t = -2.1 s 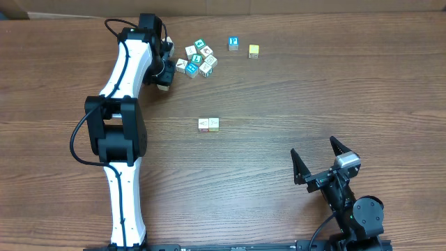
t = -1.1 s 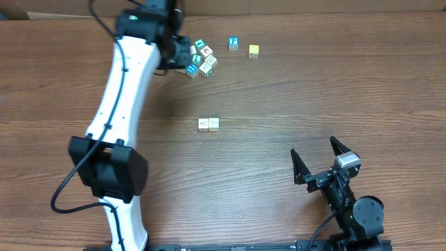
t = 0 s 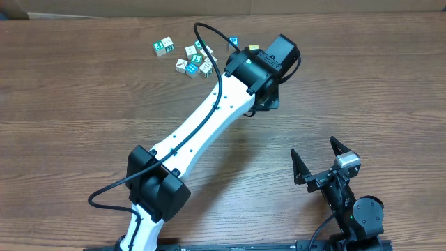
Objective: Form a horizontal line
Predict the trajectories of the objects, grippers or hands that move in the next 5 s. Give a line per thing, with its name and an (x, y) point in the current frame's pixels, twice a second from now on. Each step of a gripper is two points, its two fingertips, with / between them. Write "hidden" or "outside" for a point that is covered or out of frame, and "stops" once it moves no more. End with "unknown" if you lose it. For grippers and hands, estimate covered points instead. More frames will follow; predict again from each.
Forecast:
robot's left gripper: (250, 101)/(256, 101) (235, 113)/(241, 111) (232, 124)/(238, 122) (232, 124)/(237, 123) (229, 128)/(242, 126) (231, 90)/(254, 87) (146, 80)/(170, 70) (102, 96)/(133, 77) (107, 96)/(138, 76) stops
robot's right gripper: (295, 150)/(330, 137) (295, 150)/(330, 137) (295, 150)/(330, 137) (295, 150)/(330, 137) (295, 150)/(330, 137) (295, 150)/(330, 137) (295, 150)/(330, 137) (302, 146)/(339, 137) (303, 145)/(336, 139) (327, 129)/(362, 131) (315, 48)/(357, 58)

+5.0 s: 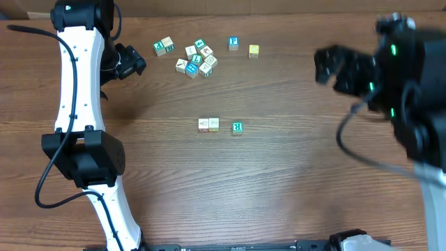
robot's right gripper: (317, 53)/(360, 63) (279, 77)/(297, 80) (237, 111)/(258, 112) (232, 126)/(251, 125) (232, 127)/(247, 127) (235, 127)/(242, 126) (231, 125)/(245, 126) (247, 98)/(247, 98) (244, 113)/(244, 113) (241, 121)/(241, 121) (243, 135)/(247, 135)

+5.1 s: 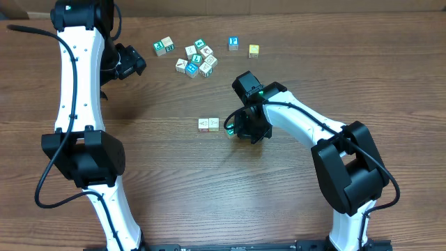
robot's right gripper: (242, 136)/(248, 136) (244, 127)/(249, 127) (236, 138)/(242, 138) (231, 129)/(240, 129) (221, 134)/(234, 133) (225, 135)/(238, 134) (229, 132)/(238, 132) (227, 130)/(239, 129) (228, 130)/(238, 129) (228, 127)/(235, 126) (225, 125)/(235, 124)

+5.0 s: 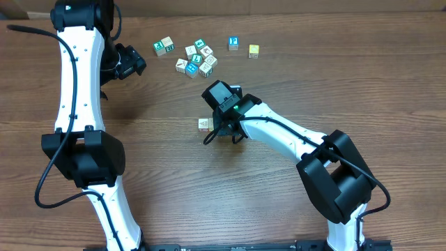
robot's right gripper: (225, 125)/(235, 124) (224, 121)/(237, 120) (251, 114)/(251, 114) (244, 125)/(244, 125) (239, 130)/(239, 130) (236, 128)/(236, 128) (239, 134)/(239, 134) (233, 138)/(233, 138) (232, 133)/(232, 133) (236, 137)/(236, 137) (240, 130)/(240, 130)

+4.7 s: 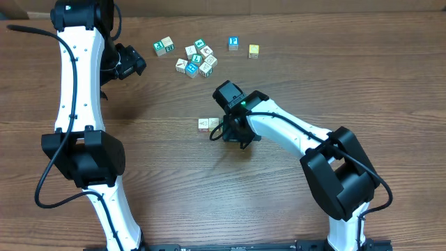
robot's right gripper: (239, 136)/(239, 136) (238, 128)/(238, 128) (236, 127)/(236, 127) (235, 127)/(235, 127) (234, 126)/(234, 126) (233, 125)/(233, 125) (237, 124)/(238, 124) (252, 46)/(261, 47) (249, 6)/(276, 6) (249, 41)/(270, 41) (251, 46)/(264, 46)

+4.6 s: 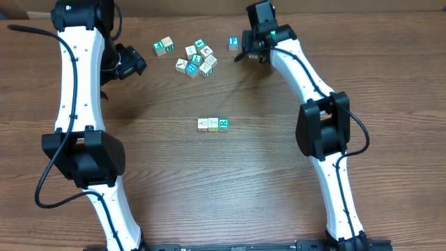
yellow-topped block: (254, 51) hidden hidden hidden hidden hidden hidden hidden (269, 94) (257, 119) (256, 122)
robot's right gripper: (249, 44)/(269, 44) (252, 46)/(263, 46) (251, 48)/(263, 48) (250, 50)/(259, 50) (249, 54)/(260, 54) (249, 51)/(259, 51) (253, 49)/(259, 49) (282, 38)/(289, 38) (259, 97)/(266, 97) (253, 116)/(266, 116) (251, 121)/(270, 122)

